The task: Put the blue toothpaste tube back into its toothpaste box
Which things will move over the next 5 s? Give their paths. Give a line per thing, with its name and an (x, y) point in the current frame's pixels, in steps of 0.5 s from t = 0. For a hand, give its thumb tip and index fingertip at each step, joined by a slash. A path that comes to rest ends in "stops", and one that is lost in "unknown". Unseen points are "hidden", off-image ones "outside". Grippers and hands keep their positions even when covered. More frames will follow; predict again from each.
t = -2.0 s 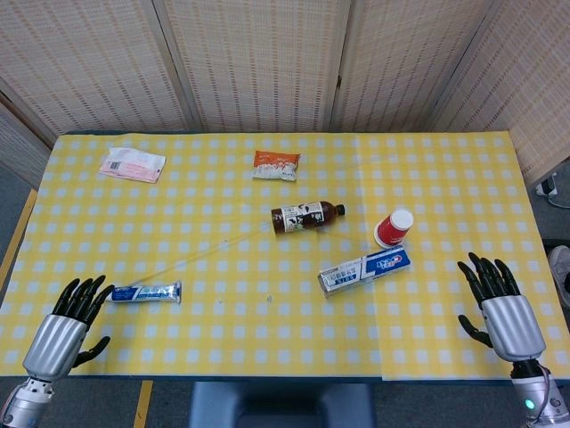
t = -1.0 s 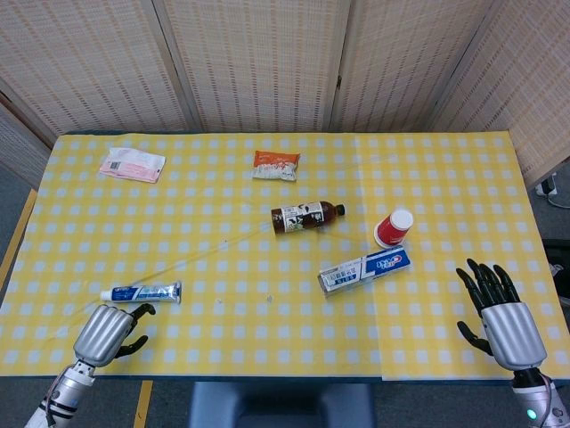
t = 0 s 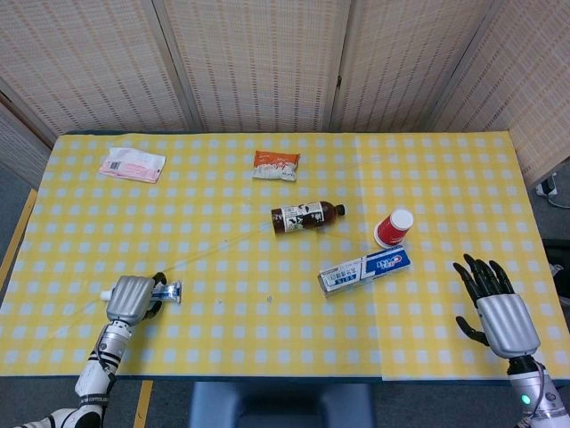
blue toothpaste tube: (142, 293) (142, 293) (146, 290) (166, 303) (183, 325) (182, 322) (178, 319) (175, 319) (175, 314) (198, 309) (224, 287)
blue and silver toothpaste box: (364, 271) (364, 271) (364, 271) (364, 271) (364, 271) (364, 271) (363, 272) (359, 276) (347, 278) (309, 287) (270, 309)
left robot hand: (160, 302)/(165, 284) (159, 302)/(163, 283) (162, 297)/(164, 281) (171, 309)/(170, 287) (176, 332)/(174, 301) (175, 328)/(174, 300) (171, 325)/(168, 296) (168, 325)/(165, 295) (170, 322)/(167, 292) (191, 319)/(188, 284) (216, 294)/(208, 255)
right robot hand: (457, 317)/(454, 263) (459, 317)/(456, 263) (458, 319)/(455, 264) (435, 316)/(427, 264) (397, 304)/(382, 255) (372, 292)/(356, 245) (361, 288)/(346, 246) (356, 287)/(346, 257) (346, 287)/(339, 260) (308, 296)/(304, 267) (272, 319)/(265, 289)

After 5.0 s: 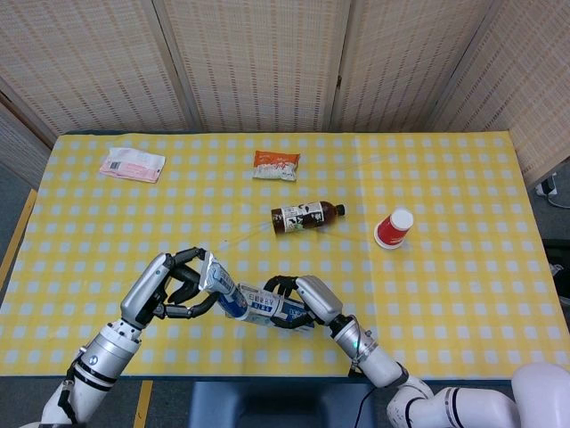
blue toothpaste tube: (224, 287) (223, 276) (224, 276) (230, 277) (232, 281) (237, 286) hidden hidden hidden hidden hidden
blue and silver toothpaste box: (270, 309) (271, 308) (273, 301) (264, 301) (258, 301) (256, 300) (258, 300) (266, 298) (299, 289) (325, 284) (327, 288)
left robot hand: (216, 294)/(208, 255) (216, 287)/(212, 248) (217, 286)/(213, 249) (222, 287)/(217, 249) (224, 291)/(219, 252) (228, 297)/(224, 259) (241, 305)/(230, 233) (232, 302)/(216, 219) (170, 289)/(169, 232) (133, 298)/(138, 249) (124, 307)/(130, 258)
right robot hand: (272, 319)/(265, 289) (275, 319)/(270, 288) (279, 313)/(274, 282) (269, 312)/(265, 281) (263, 312)/(260, 279) (263, 311)/(259, 277) (265, 313)/(261, 278) (272, 312)/(267, 278) (300, 302)/(292, 272) (323, 294)/(314, 267) (328, 299)/(313, 261)

